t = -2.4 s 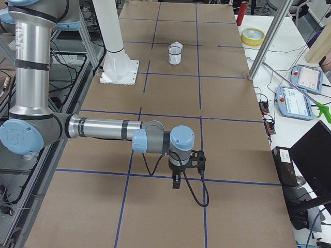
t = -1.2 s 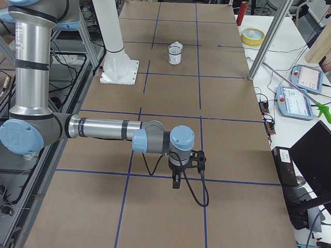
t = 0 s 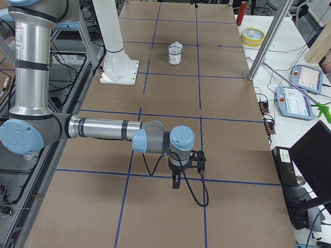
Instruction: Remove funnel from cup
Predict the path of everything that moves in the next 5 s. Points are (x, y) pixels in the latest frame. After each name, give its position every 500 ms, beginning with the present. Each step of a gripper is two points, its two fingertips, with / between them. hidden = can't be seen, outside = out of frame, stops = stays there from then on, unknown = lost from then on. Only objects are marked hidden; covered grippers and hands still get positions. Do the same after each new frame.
clear glass funnel: (174, 51) (174, 51) (174, 51) (174, 51) (174, 51) (174, 50) (174, 46) (180, 40) (198, 40) (217, 40) (217, 45)
robot's left gripper: (190, 7)/(194, 10) (185, 27)/(192, 31) (178, 38)/(186, 42) (176, 47)/(185, 51) (175, 50)/(184, 54) (176, 52)/(181, 55) (179, 49)/(179, 50) (187, 37)/(187, 38) (212, 29)/(213, 29) (222, 34)/(223, 34) (218, 46)/(219, 46)

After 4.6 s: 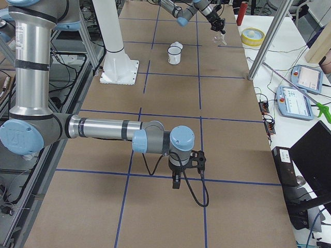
clear glass funnel: (219, 40) (217, 45) (215, 51) (214, 54) stops
white lid with knob: (176, 47) (176, 47) (176, 47) (176, 47) (176, 47) (176, 47) (176, 47) (176, 47) (176, 47) (179, 41) (180, 38)
robot's left gripper: (222, 36)/(223, 36) (218, 47)/(218, 46) (216, 49)/(218, 48) (203, 47)/(210, 46) (192, 39)/(199, 41) (179, 39)/(186, 43) (172, 42)/(178, 47) (172, 43)/(177, 47) (173, 44)/(176, 47) (174, 43)/(177, 45) (179, 34)/(182, 36)

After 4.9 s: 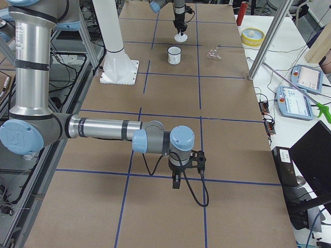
white lid with knob: (180, 37) (179, 41) (177, 45) (175, 48) stops
robot's left gripper: (178, 36)/(181, 37) (177, 37)/(180, 39) (174, 45)/(177, 47) (172, 47)/(175, 50) (170, 45)/(173, 47) (171, 45)/(174, 47) (171, 46)/(174, 48) stops

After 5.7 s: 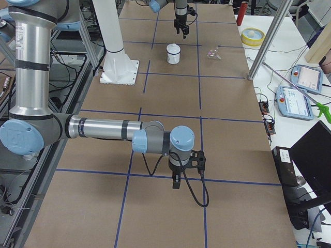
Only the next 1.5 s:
robot's left gripper: (178, 35)/(184, 40) (192, 15)/(197, 19) outside/(198, 1) outside

